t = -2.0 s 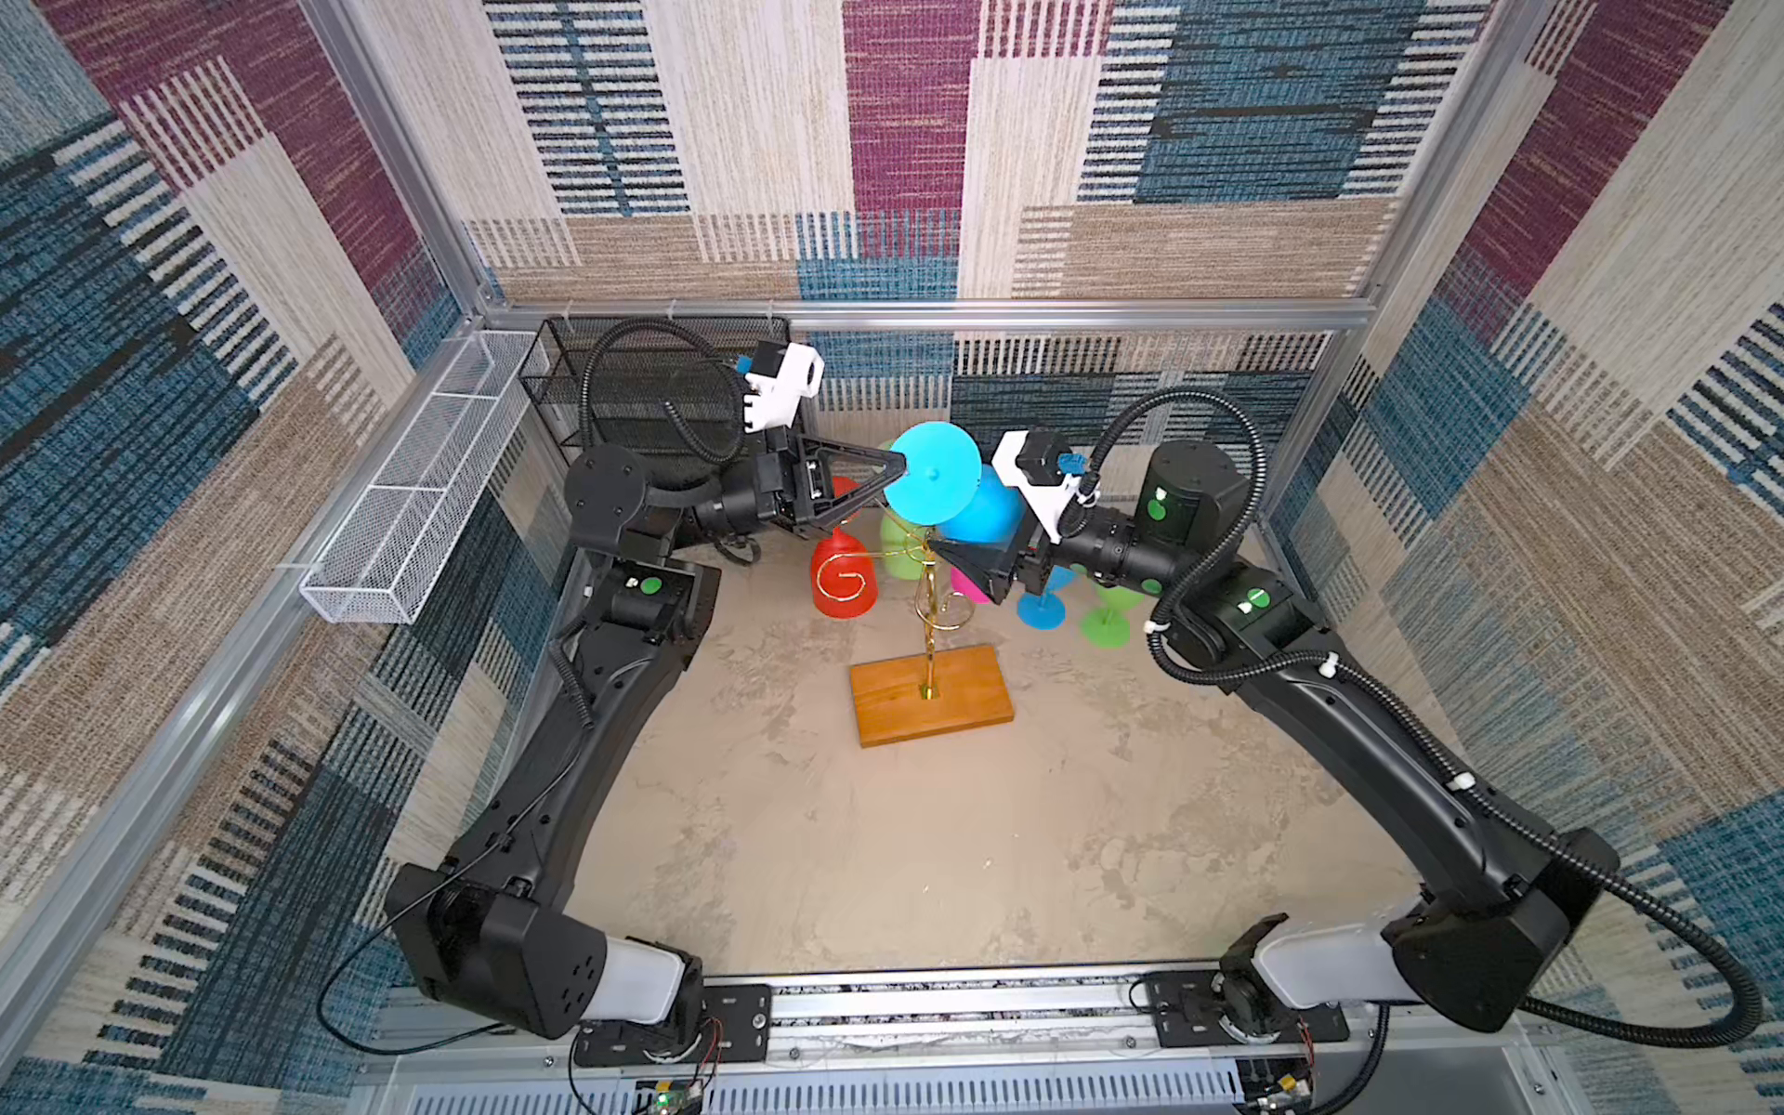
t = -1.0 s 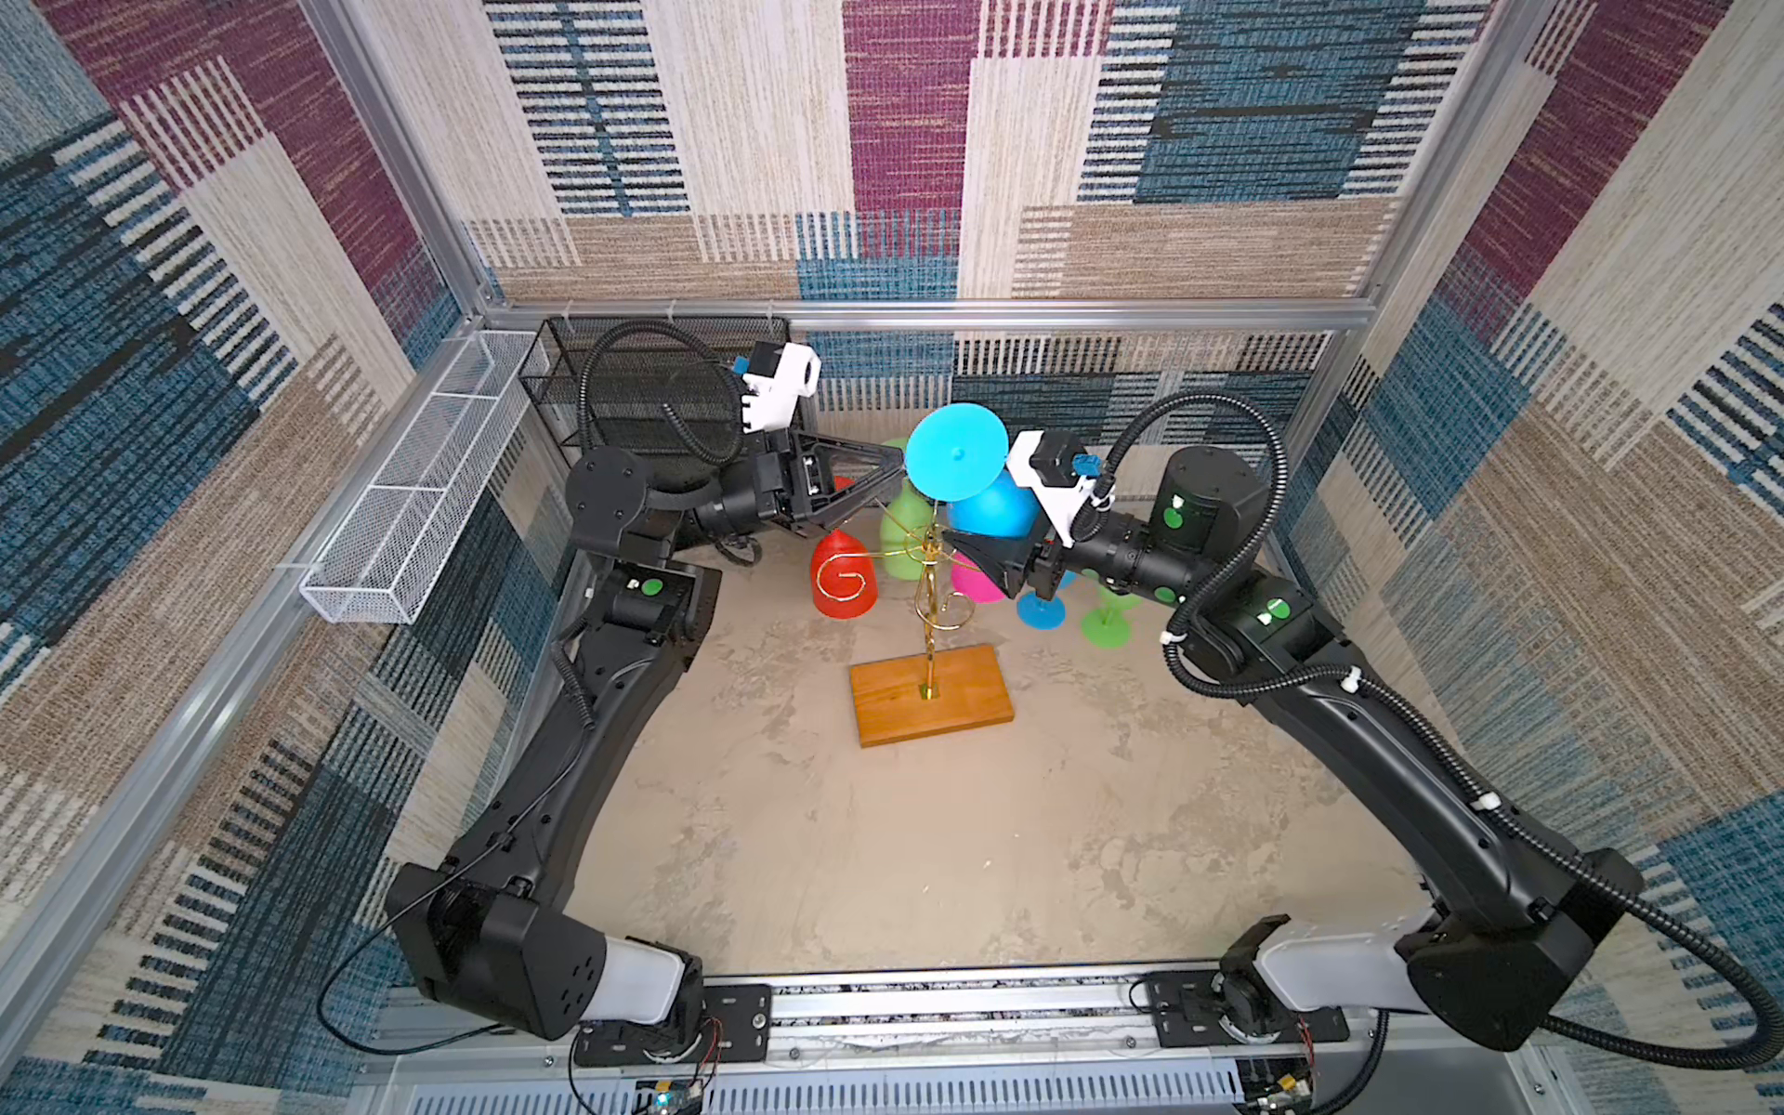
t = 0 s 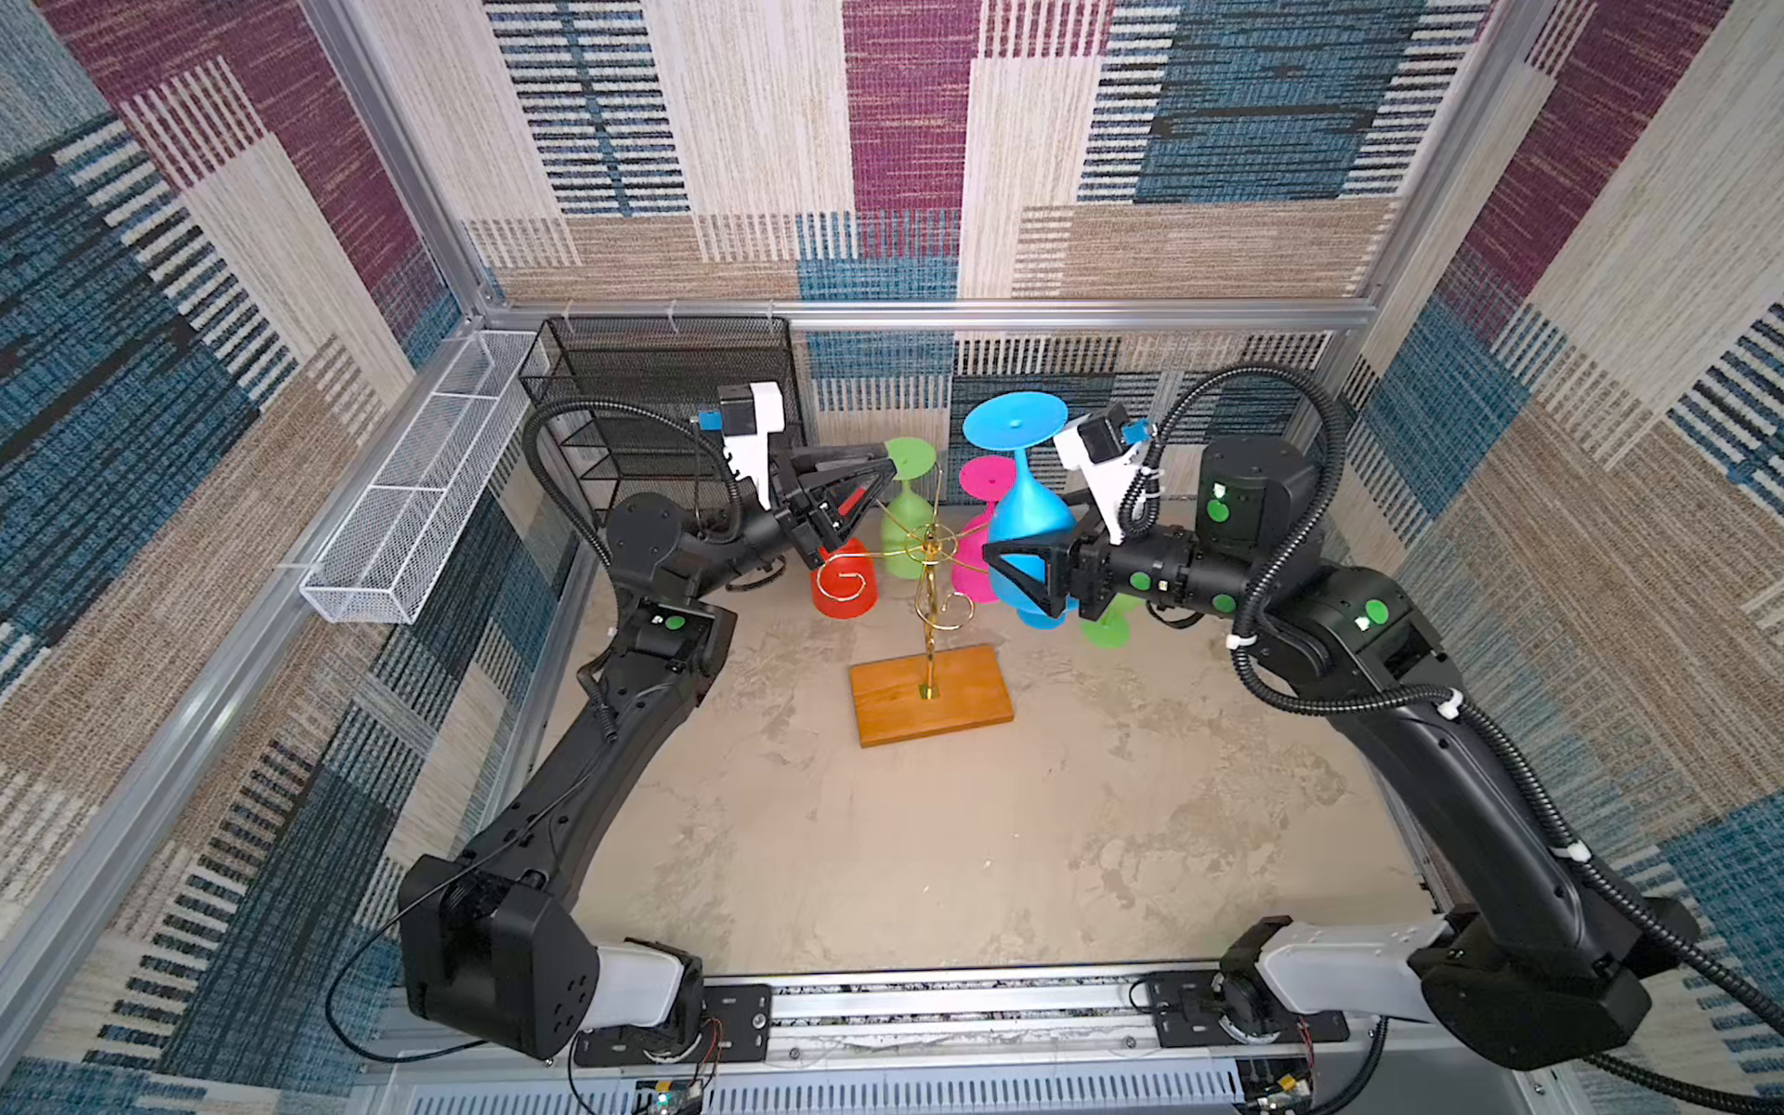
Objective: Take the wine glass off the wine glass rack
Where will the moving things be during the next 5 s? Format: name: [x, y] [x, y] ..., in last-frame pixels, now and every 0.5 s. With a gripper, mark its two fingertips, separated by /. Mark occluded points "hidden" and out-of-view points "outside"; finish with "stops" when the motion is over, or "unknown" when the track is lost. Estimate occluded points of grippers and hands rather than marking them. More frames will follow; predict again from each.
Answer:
blue wine glass: [1029, 502] [1008, 535] [994, 556] [986, 563] [983, 564] [981, 566] [983, 567] [990, 572] [991, 547] [975, 513] [968, 505]
robot's left gripper: [882, 450]/[891, 465] [898, 461]/[911, 489] [910, 456]/[923, 486] [925, 456]/[935, 486] [930, 453]/[940, 482] [931, 450]/[942, 481] [939, 456]/[947, 481] [942, 467]/[943, 472] [923, 469]/[925, 473] [868, 475]/[870, 477] [864, 482]/[866, 484]
robot's right gripper: [984, 552]/[1023, 514] [965, 579]/[998, 547] [955, 589]/[986, 559] [948, 595]/[976, 566] [945, 598]/[971, 569] [943, 600]/[969, 571] [942, 600]/[968, 572] [941, 603]/[965, 577] [997, 556]/[1032, 505] [1082, 522]/[1121, 488] [1029, 511]/[1053, 497]

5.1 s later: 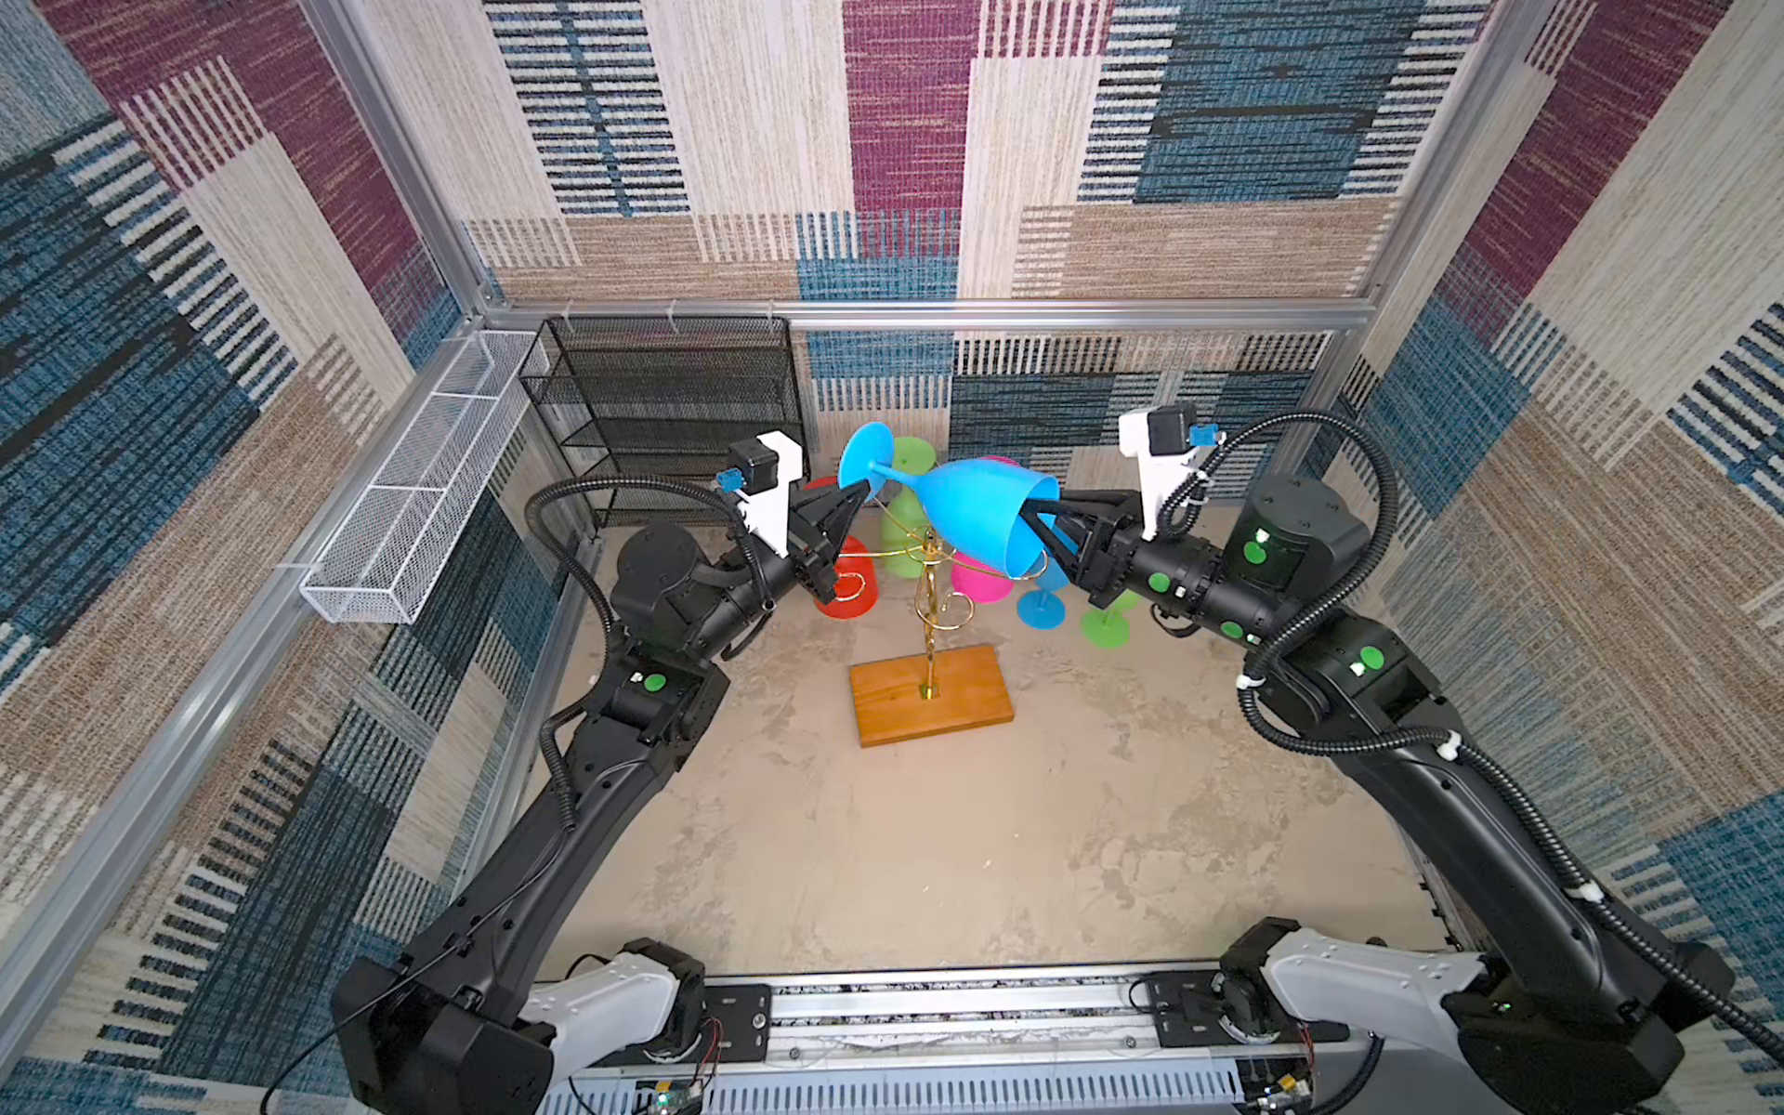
blue wine glass: [967, 505] [976, 488] [1185, 428] [1261, 489] [1226, 553] [1205, 586] [1193, 601] [1188, 610] stops
robot's left gripper: [864, 483]/[867, 484] [851, 484]/[867, 494] [725, 480]/[777, 493] [659, 536]/[713, 534] [670, 566]/[720, 563] [671, 570]/[721, 566] [675, 571]/[724, 569] [677, 573]/[725, 570] [677, 574]/[725, 571] [691, 537]/[729, 530] [761, 513]/[775, 497]
robot's right gripper: [1022, 507]/[1038, 498] [1036, 481]/[1039, 480] [1239, 428]/[1243, 429] [1308, 494]/[1313, 495] [1267, 555]/[1270, 556] [1245, 587]/[1249, 588] [1233, 599]/[1237, 600] [1222, 600]/[1235, 601] [1218, 577]/[1253, 580] [1205, 528]/[1284, 535] [1168, 543]/[1230, 536]

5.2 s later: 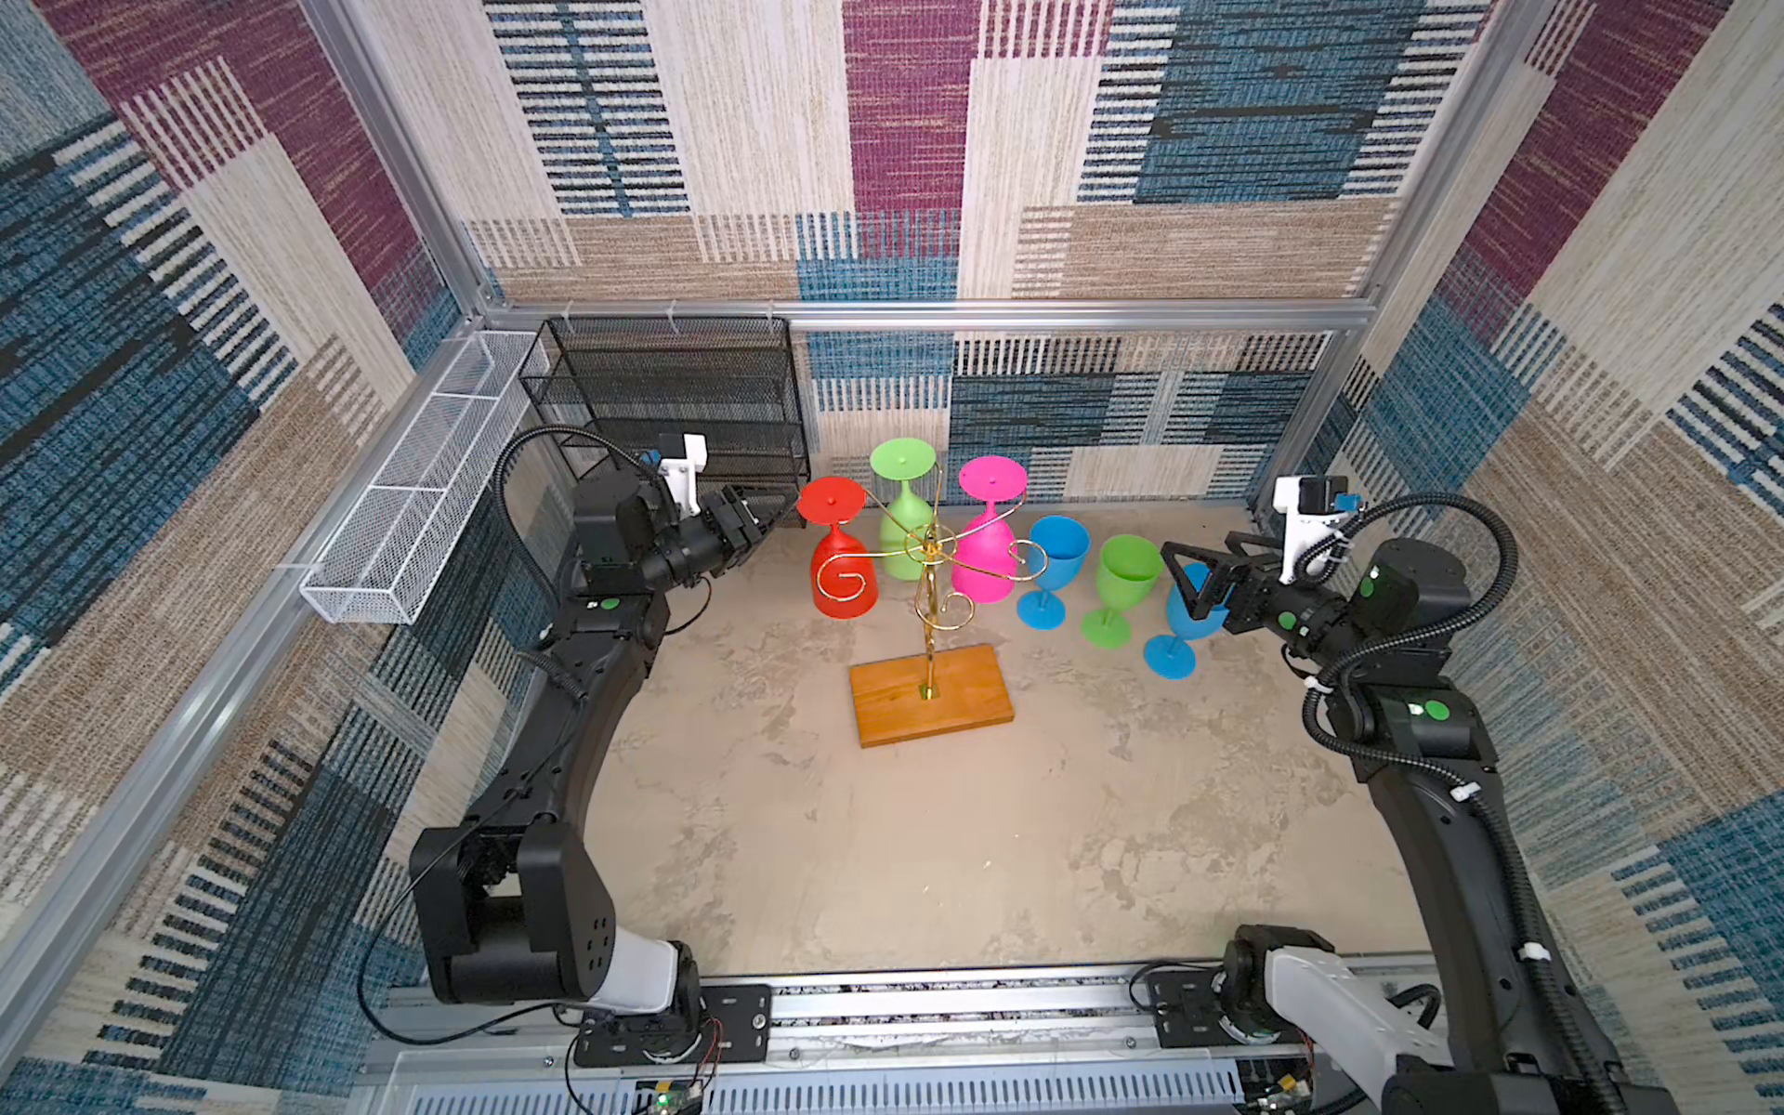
red wine glass: [839, 552] [839, 552] [833, 536] [829, 520] [836, 513] [845, 509] [853, 517] [842, 536] [779, 528] [729, 466] [784, 434]
robot's left gripper: [781, 508]/[794, 492] [806, 504]/[817, 491] [808, 497]/[812, 494] [808, 492]/[809, 491] [808, 476]/[808, 475] [820, 475]/[820, 474] [826, 483]/[826, 482] [821, 509]/[821, 508] [744, 509]/[745, 508] [677, 437]/[677, 436] [718, 408]/[718, 407]
robot's right gripper: [1166, 546]/[1227, 537] [1165, 550]/[1224, 540] [1161, 554]/[1219, 544] [1161, 556]/[1217, 546] [1162, 557]/[1218, 546] [1162, 557]/[1217, 547] [1160, 560]/[1214, 549] [1160, 560]/[1214, 549] [1160, 561]/[1214, 550] [1163, 536]/[1218, 520] [1094, 524]/[1142, 475]

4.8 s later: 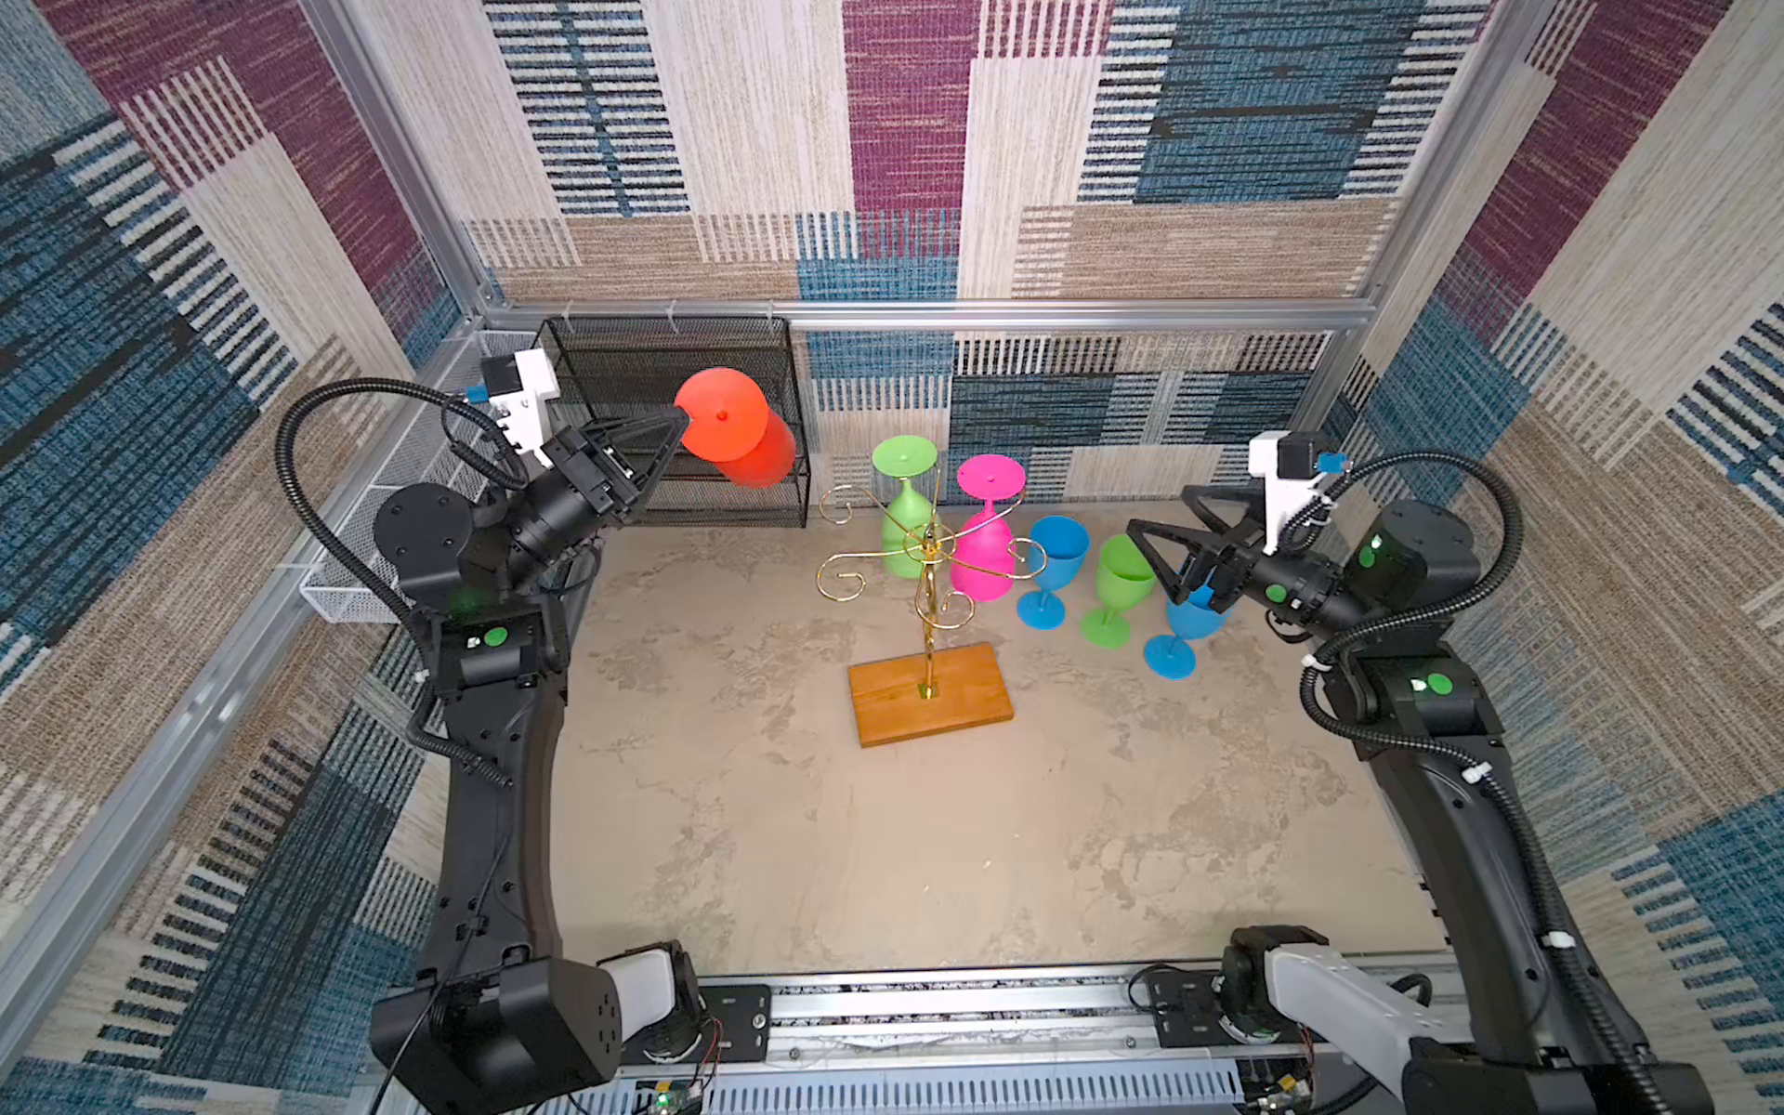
red wine glass: [736, 429] [856, 440] [918, 463] [934, 466] [933, 464] [938, 461] [984, 466] [1017, 516] [1001, 557] stops
robot's left gripper: [684, 415]/[684, 414] [797, 417]/[796, 416] [862, 434]/[862, 432] [874, 439]/[873, 438] [875, 440]/[875, 439] [875, 436]/[874, 435] [869, 437]/[864, 431] [861, 439]/[872, 453] [899, 464]/[911, 495] [912, 460]/[923, 493] [925, 455]/[935, 488]
robot's right gripper: [1131, 524]/[1182, 493] [1019, 547]/[1062, 469] [950, 530]/[995, 446] [923, 516]/[967, 436] [905, 509]/[947, 437] [909, 508]/[943, 447] [947, 513]/[987, 464] [978, 551]/[1018, 517] [964, 587]/[998, 559] [952, 588]/[983, 561] [947, 589]/[977, 563]

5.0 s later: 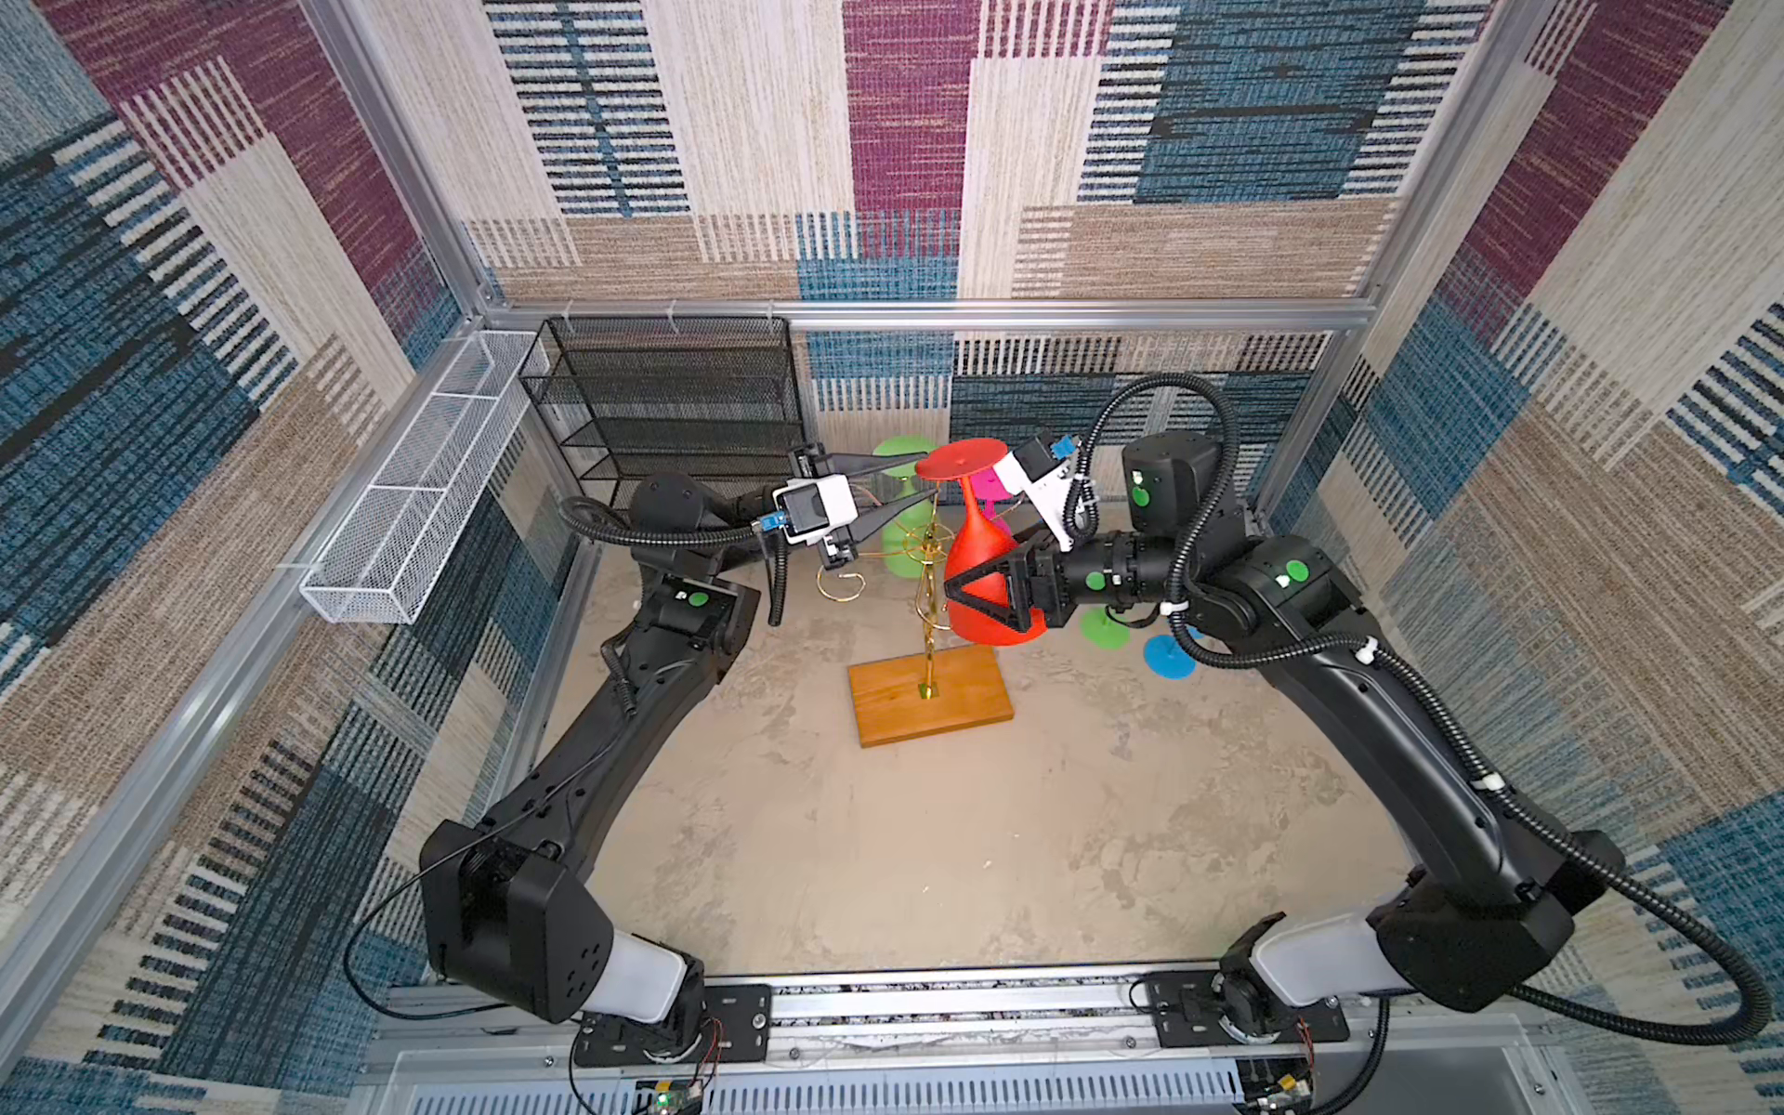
red wine glass: [987, 557] [990, 559] [990, 545] [980, 514] [973, 505] [973, 497] [1090, 448] [1226, 499] [1153, 625] [1104, 650] [1087, 655]
robot's left gripper: [925, 455]/[935, 488] [938, 468]/[940, 475] [925, 468]/[926, 471] [862, 456]/[864, 457] [854, 459]/[857, 460] [860, 469]/[863, 470] [803, 463]/[838, 480] [676, 496]/[723, 500] [650, 536]/[701, 534] [641, 555]/[692, 549] [643, 562]/[696, 557]
robot's right gripper: [947, 589]/[977, 563] [947, 589]/[976, 564] [969, 561]/[1008, 522] [1081, 520]/[1116, 491] [1053, 536]/[1081, 520] [1021, 501]/[1027, 498] [1128, 453]/[1132, 453] [1273, 507]/[1278, 507] [1195, 633]/[1199, 633] [1134, 654]/[1138, 654] [1114, 653]/[1117, 653]

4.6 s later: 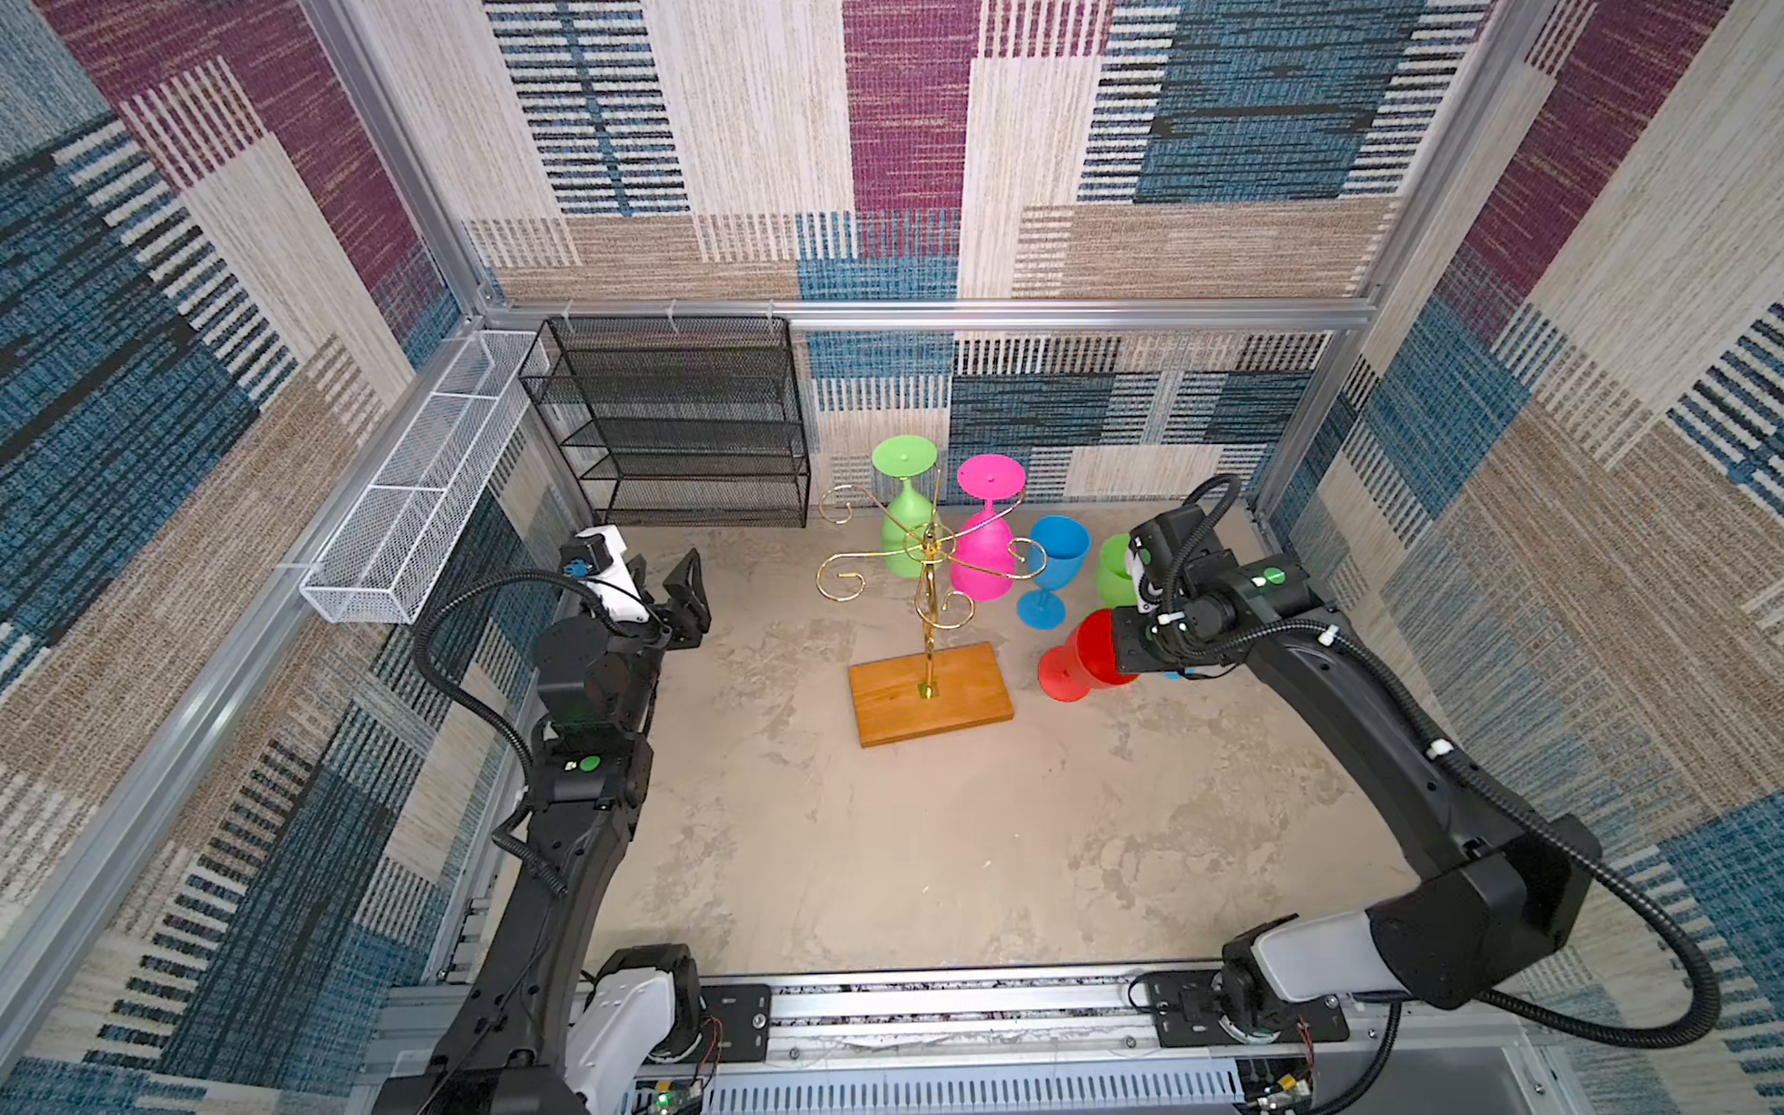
pink wine glass: [987, 535] [987, 535] [987, 535] [987, 535] [987, 535] [987, 535] [987, 535] [980, 534] [990, 519] [1003, 505] [1001, 500]
robot's right gripper: [1131, 650]/[1135, 650] [1110, 652]/[1114, 651] [1103, 648]/[1111, 646] [1094, 618]/[1115, 616] [1098, 525]/[1124, 531] [1055, 469]/[1079, 481] [1003, 460]/[1026, 470] [1004, 467]/[1016, 473] [1011, 464]/[1016, 467] stops

